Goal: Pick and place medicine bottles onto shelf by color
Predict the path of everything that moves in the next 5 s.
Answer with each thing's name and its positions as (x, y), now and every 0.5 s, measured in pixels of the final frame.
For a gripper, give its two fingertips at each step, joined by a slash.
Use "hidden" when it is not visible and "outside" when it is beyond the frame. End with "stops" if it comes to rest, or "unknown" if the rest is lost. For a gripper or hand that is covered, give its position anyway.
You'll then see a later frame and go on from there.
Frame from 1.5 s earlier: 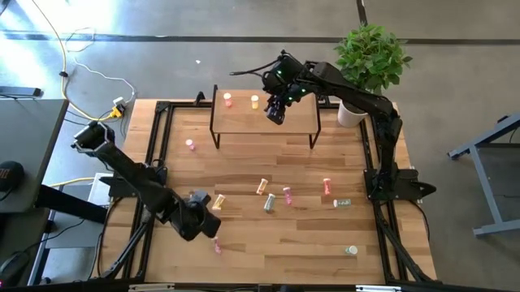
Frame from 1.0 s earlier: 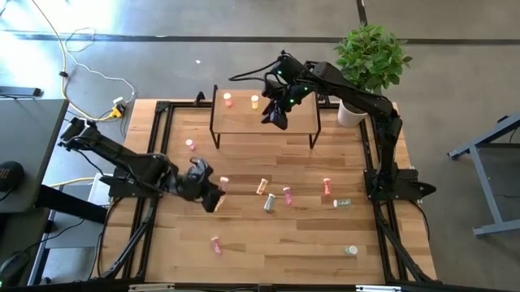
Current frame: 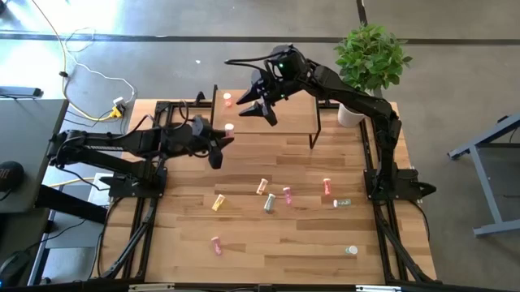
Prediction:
red medicine bottle with white cap: (229, 131) (230, 129) (231, 126) (232, 124) (232, 123) (238, 115) (245, 105) (249, 99) (240, 110) (234, 106) (230, 111)
robot's left gripper: (231, 134)/(234, 138) (233, 125)/(235, 130) (234, 125)/(237, 130) (234, 125)/(237, 130) (233, 123)/(236, 129) (232, 121)/(237, 133) (224, 115)/(233, 127) (213, 110)/(221, 121) stops
robot's right gripper: (240, 115)/(237, 105) (235, 121)/(233, 110) (230, 129)/(228, 118) (228, 126)/(227, 119) (228, 125)/(227, 120) (229, 121)/(228, 115) (244, 95)/(244, 89) (246, 100)/(246, 95) (235, 111)/(236, 106) (228, 107)/(229, 102) (224, 113)/(225, 107)

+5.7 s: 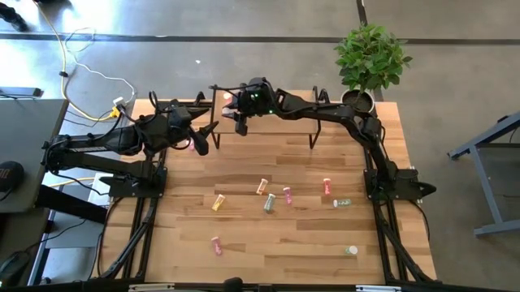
robot's right gripper: (223, 115)/(223, 109) (223, 115)/(224, 110) (224, 115)/(225, 110) (225, 116)/(225, 111) (225, 118)/(226, 111) (225, 117)/(227, 110) (224, 114)/(226, 107) (224, 113)/(225, 106) (231, 110)/(233, 103) (233, 126)/(234, 119) (232, 125)/(232, 118)

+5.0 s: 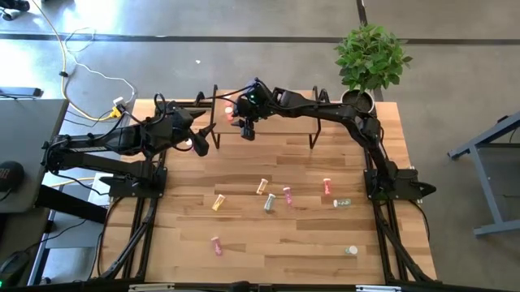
robot's left gripper: (206, 112)/(216, 123) (206, 112)/(216, 123) (206, 113)/(215, 124) (203, 123)/(212, 134) (205, 125)/(213, 136) (204, 126)/(212, 138) (204, 130)/(211, 141) stops
robot's right gripper: (232, 125)/(232, 118) (230, 122)/(230, 115) (232, 126)/(233, 119) (240, 128)/(241, 122) (247, 149)/(250, 143) (260, 170)/(264, 164) (276, 188)/(281, 182) (292, 201)/(297, 194) (319, 215)/(324, 208) (345, 225)/(351, 219) (352, 246)/(359, 238)

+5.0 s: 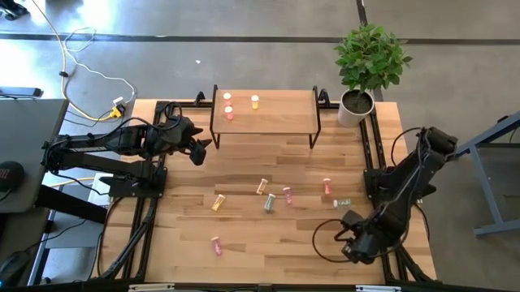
green medicine bottle with white cap: hidden hidden hidden hidden hidden (285, 240) (264, 203) (267, 159) (291, 114) (309, 89) hidden
robot's right gripper: (352, 246)/(359, 238) (350, 247)/(357, 239) (349, 254)/(356, 245) (351, 252)/(355, 247) (342, 260)/(345, 255) (297, 247)/(300, 244) (263, 204)/(265, 202) (269, 160)/(273, 157) (291, 116)/(295, 113) (310, 90)/(314, 87) (308, 95)/(312, 91)

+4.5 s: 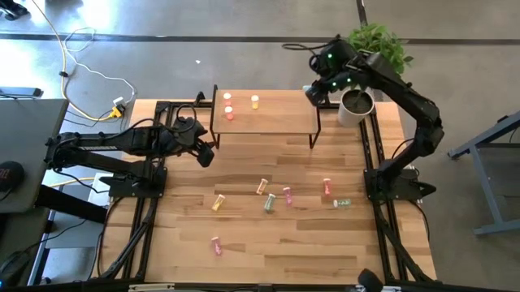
robot's right gripper: (310, 90)/(314, 87) (308, 95)/(312, 91) (305, 109)/(308, 104) stops

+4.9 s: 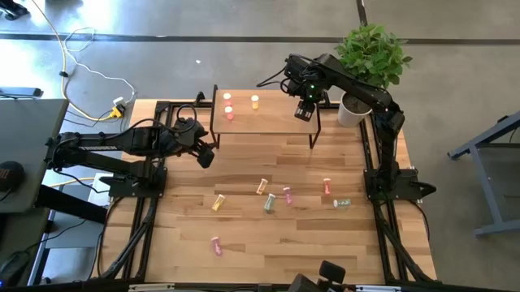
robot's left gripper: (208, 133)/(217, 143) (209, 133)/(217, 143) (209, 133)/(217, 143) (209, 133)/(217, 143) (209, 135)/(217, 145) (209, 135)/(217, 145) (207, 141)/(214, 152) (208, 144)/(214, 155) stops
robot's right gripper: (305, 110)/(308, 104) (305, 111)/(307, 105) (305, 111)/(307, 105) (305, 109)/(309, 101) (306, 110)/(310, 102) (299, 98)/(305, 90) (291, 114)/(297, 106) (293, 155)/(299, 147) (290, 189)/(297, 182) (289, 203)/(297, 197) (283, 187)/(291, 184)

